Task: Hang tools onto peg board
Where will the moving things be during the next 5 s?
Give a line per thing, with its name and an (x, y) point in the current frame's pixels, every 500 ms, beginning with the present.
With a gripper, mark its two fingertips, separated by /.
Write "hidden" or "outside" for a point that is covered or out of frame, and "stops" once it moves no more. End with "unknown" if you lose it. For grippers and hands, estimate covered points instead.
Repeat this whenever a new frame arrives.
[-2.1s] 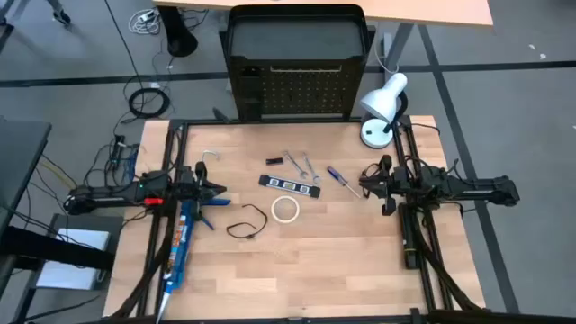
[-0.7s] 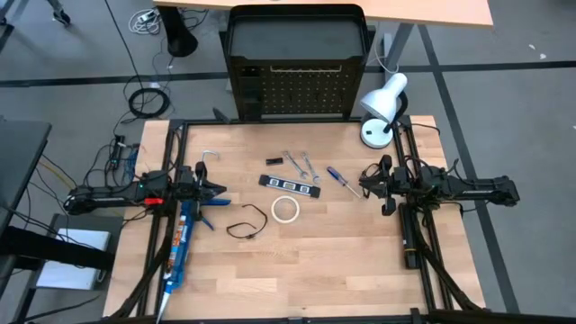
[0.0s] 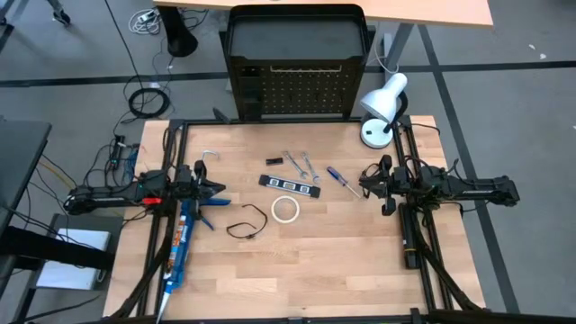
robot's left gripper: (226, 188)/(226, 189) (223, 184)/(223, 184) (221, 182)/(221, 183) (221, 172)/(221, 173) (221, 172)/(221, 173) (234, 199)/(234, 200) (239, 215)/(239, 215) (243, 225)/(243, 226) (243, 232)/(242, 236) (229, 231)/(224, 240) (234, 229)/(229, 237)
robot's right gripper: (359, 184)/(359, 181) (359, 184)/(359, 181) (361, 181)/(361, 177) (368, 174)/(367, 171) (360, 181)/(359, 178) (356, 179)/(356, 176) stops

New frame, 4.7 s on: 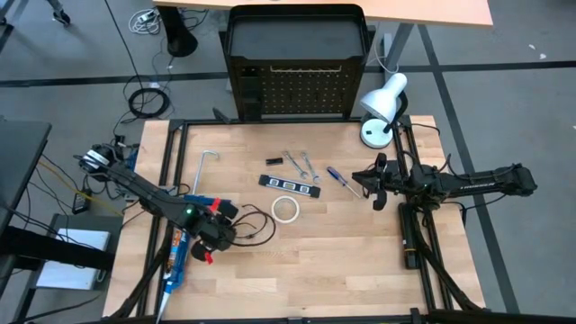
black-framed safety glasses: (248, 222) (248, 222) (248, 222) (248, 214) (249, 206) (258, 174) (274, 125) (280, 90) (281, 63) (280, 40) (271, 31)
robot's left gripper: (230, 231)/(224, 239) (234, 229)/(228, 236) (235, 234)/(229, 240) (233, 237)/(233, 237) (245, 234)/(245, 234) (258, 206)/(257, 207) (279, 169)/(279, 170) (275, 96)/(276, 98) (278, 61)/(278, 62) (281, 55)/(281, 57) (274, 35)/(275, 36)
robot's right gripper: (352, 177)/(352, 174) (352, 178)/(352, 175) (352, 178)/(352, 175) (352, 178)/(352, 175) (352, 178)/(352, 175) (354, 174)/(354, 171) (356, 172)/(356, 169) (351, 176)/(351, 173) (353, 167)/(353, 164) (337, 163)/(338, 159) (323, 169)/(323, 165)

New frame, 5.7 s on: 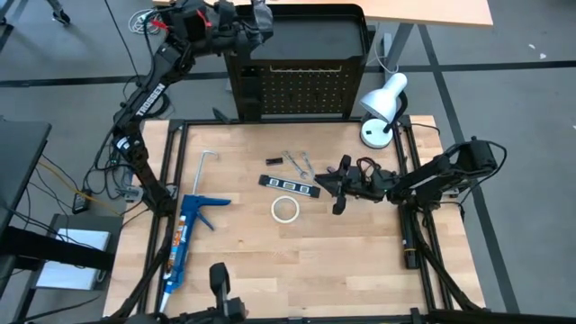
black-framed safety glasses: (259, 19) (258, 32) (262, 42) stops
folded black safety glasses: (369, 180) (369, 180) (369, 180) (369, 180) (369, 180) (369, 180) (369, 180) (369, 180) (369, 180) (365, 176) (349, 167)
robot's left gripper: (272, 34)/(272, 35) (268, 45)/(268, 46) (265, 41)/(269, 46) (266, 42)/(270, 49) (277, 83)/(278, 96) (287, 146)/(285, 158) (290, 183)/(289, 193) (290, 182)/(291, 192) (288, 173)/(290, 183) stops
robot's right gripper: (315, 178)/(315, 175) (316, 178)/(316, 175) (316, 178)/(316, 174) (315, 178)/(316, 175) (321, 175)/(322, 172) (343, 187)/(345, 184) (362, 196)/(365, 191) (364, 200)/(370, 194) (361, 194)/(366, 189) (360, 193)/(361, 192) (341, 191)/(342, 189)

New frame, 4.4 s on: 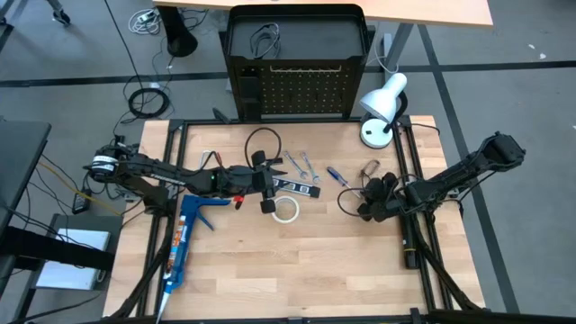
folded black safety glasses: (368, 176) (354, 174) (330, 140) (337, 83) (338, 40) (340, 26) (349, 25) (346, 29) (344, 33) stops
robot's right gripper: (361, 193)/(363, 191) (348, 193)/(349, 191) (328, 161)/(328, 159) (333, 103)/(334, 101) (325, 65)/(327, 62) (335, 47)/(337, 45) (339, 45)/(341, 42) (340, 47)/(346, 39) (342, 83)/(346, 73) (341, 156)/(344, 148) (339, 186)/(343, 180)

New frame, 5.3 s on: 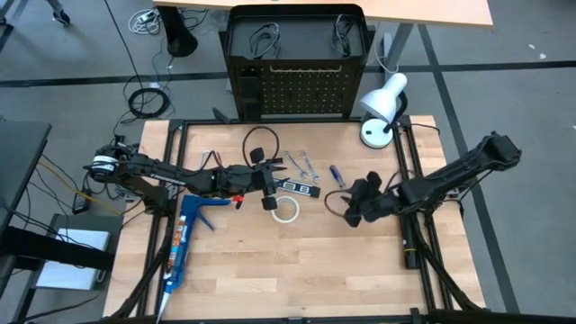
blue-handled screwdriver: (340, 183) (340, 183) (340, 183) (340, 183) (334, 184) (322, 182) (297, 165) (280, 142) (283, 94) (287, 49) (298, 15)
robot's left gripper: (287, 168)/(289, 178) (287, 169)/(289, 178) (286, 170)/(288, 179) (286, 170)/(289, 179) (286, 170)/(288, 179) (287, 168)/(290, 177) (287, 169)/(290, 178) (285, 171)/(287, 180) (291, 178)/(292, 188) stops
robot's right gripper: (342, 200)/(346, 194) (348, 208)/(352, 203) (351, 209)/(355, 203) (347, 205)/(352, 200) (349, 199)/(350, 198) (336, 194)/(336, 194) (314, 176)/(314, 175) (299, 161)/(300, 159) (299, 121)/(300, 120) (308, 66)/(309, 65) (304, 41)/(305, 40)

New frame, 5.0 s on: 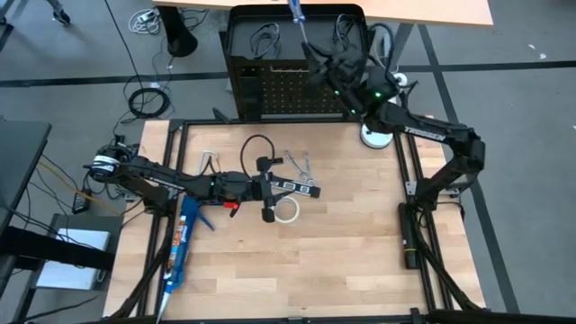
blue-handled screwdriver: (298, 15) (295, 2) (297, 7) (298, 13) (299, 19) (296, 32) (294, 40) stops
robot's left gripper: (293, 181)/(294, 191) (293, 181)/(294, 191) (292, 181)/(294, 191) (292, 181)/(293, 191) (292, 181)/(293, 191) (292, 181)/(293, 191) (291, 179)/(292, 188) (290, 186)/(291, 196) (285, 184)/(287, 194) (276, 202)/(276, 211) (280, 211)/(278, 219)
robot's right gripper: (304, 41)/(305, 40) (301, 19)/(302, 18) (305, 26)/(306, 26) (309, 40)/(310, 39) (308, 42)/(310, 41) (304, 41)/(307, 40) (302, 60)/(305, 57) (325, 146)/(327, 143) (342, 173)/(344, 169) (329, 185)/(331, 182) (321, 176)/(323, 170)

